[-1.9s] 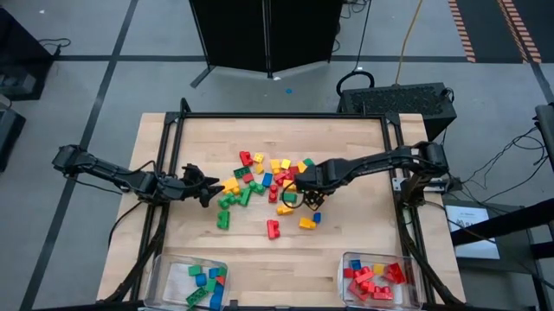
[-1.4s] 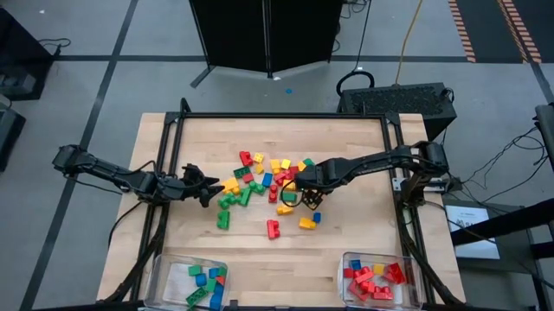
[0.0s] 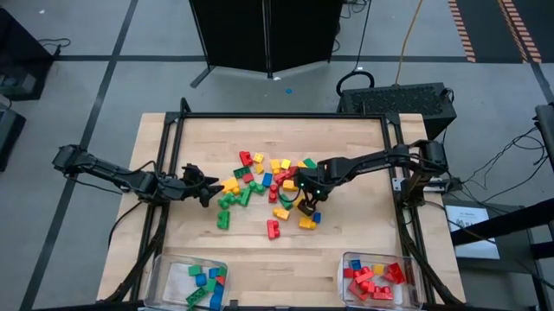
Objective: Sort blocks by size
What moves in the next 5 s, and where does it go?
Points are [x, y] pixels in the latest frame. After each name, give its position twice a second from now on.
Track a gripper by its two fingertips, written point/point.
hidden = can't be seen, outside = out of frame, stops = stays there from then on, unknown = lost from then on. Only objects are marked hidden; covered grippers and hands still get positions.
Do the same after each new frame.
large yellow block: [303, 202] [304, 203] [306, 207] [306, 209] [307, 199] [348, 229] [388, 260] [382, 271] [379, 275] stops
robot's right gripper: [305, 211]/[316, 197] [299, 211]/[311, 199] [300, 216]/[310, 203] [302, 209]/[311, 200] [305, 202]/[313, 190] [359, 237]/[370, 225] [387, 266]/[400, 255] [381, 274]/[395, 261] [290, 226]/[301, 210] [274, 233]/[286, 223] [267, 224]/[281, 218]

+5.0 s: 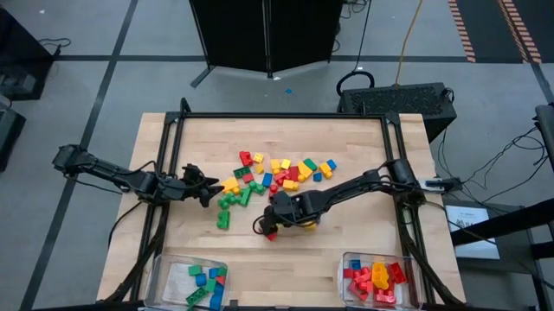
red arch block: [270, 232] [267, 232] [266, 233] hidden hidden hidden hidden hidden [364, 263] stops
robot's right gripper: [267, 224]/[281, 218] [264, 234]/[275, 222] [260, 235]/[269, 222] [264, 231]/[271, 223] [271, 227]/[275, 219] [336, 253]/[342, 244] [363, 273]/[371, 268] [354, 278]/[372, 264] [312, 216]/[330, 209] [306, 213]/[323, 206] [308, 218]/[322, 215]

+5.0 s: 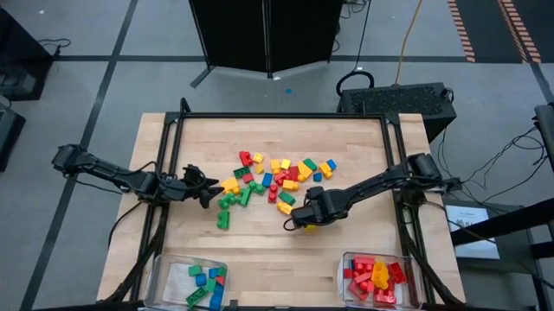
small blue block: hidden hidden hidden hidden hidden hidden hidden [258, 213] [218, 251] [213, 273] [210, 291]
yellow rounded block: [307, 224] [306, 239] stops
robot's right gripper: [308, 218]/[322, 215] [314, 221]/[319, 220] [314, 221]/[314, 221] [311, 213]/[324, 208] [311, 215]/[328, 208] [309, 217]/[320, 212] [308, 215]/[314, 213] [253, 217]/[257, 213] [211, 254]/[212, 248] [211, 285]/[211, 279] [211, 275]/[212, 260]

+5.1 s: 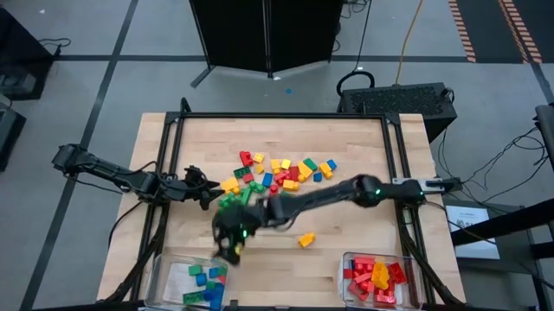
green arch block: hidden hidden [223, 219] [224, 220] [225, 220] hidden hidden [313, 270] hidden hidden hidden
robot's right gripper: [209, 257]/[212, 242] [223, 209]/[233, 199] [217, 219]/[227, 210] [220, 219]/[230, 211] [241, 221]/[246, 217] [250, 231]/[252, 229] [279, 231]/[282, 228] [325, 278]/[329, 276] [365, 298]/[369, 297] [362, 274]/[368, 272] [341, 266]/[355, 261]

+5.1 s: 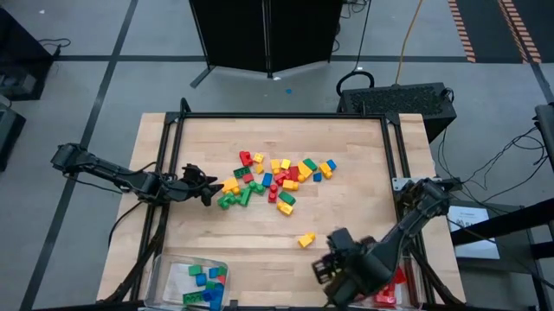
yellow rounded block: [306, 239] hidden hidden hidden hidden hidden hidden hidden [396, 292] stops
robot's right gripper: [328, 257]/[341, 251] [304, 236]/[302, 220] [305, 244]/[300, 231] [309, 248]/[303, 236] [304, 242]/[303, 235] [325, 245]/[325, 238] [383, 271]/[386, 264] [406, 285]/[411, 279] [397, 290]/[409, 276] [311, 239]/[322, 226] [277, 215]/[286, 203]

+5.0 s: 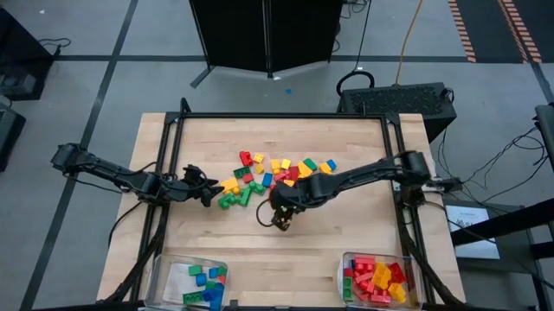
robot's left gripper: [218, 182]/[224, 188] [218, 182]/[224, 188] [219, 183]/[225, 188] [220, 182]/[225, 187] [222, 185]/[226, 192] [209, 181]/[209, 191] [197, 169]/[196, 179] [195, 164]/[197, 172] [195, 164]/[197, 172] [191, 157]/[196, 163] [189, 163]/[198, 166]
robot's right gripper: [277, 215]/[286, 203] [283, 215]/[289, 207] [283, 215]/[286, 209] [328, 267]/[332, 260] [367, 294]/[373, 290] [366, 298]/[386, 284] [306, 257]/[319, 241] [251, 183]/[261, 168] [256, 189]/[262, 173] [261, 186]/[263, 181] [259, 171]/[262, 165]

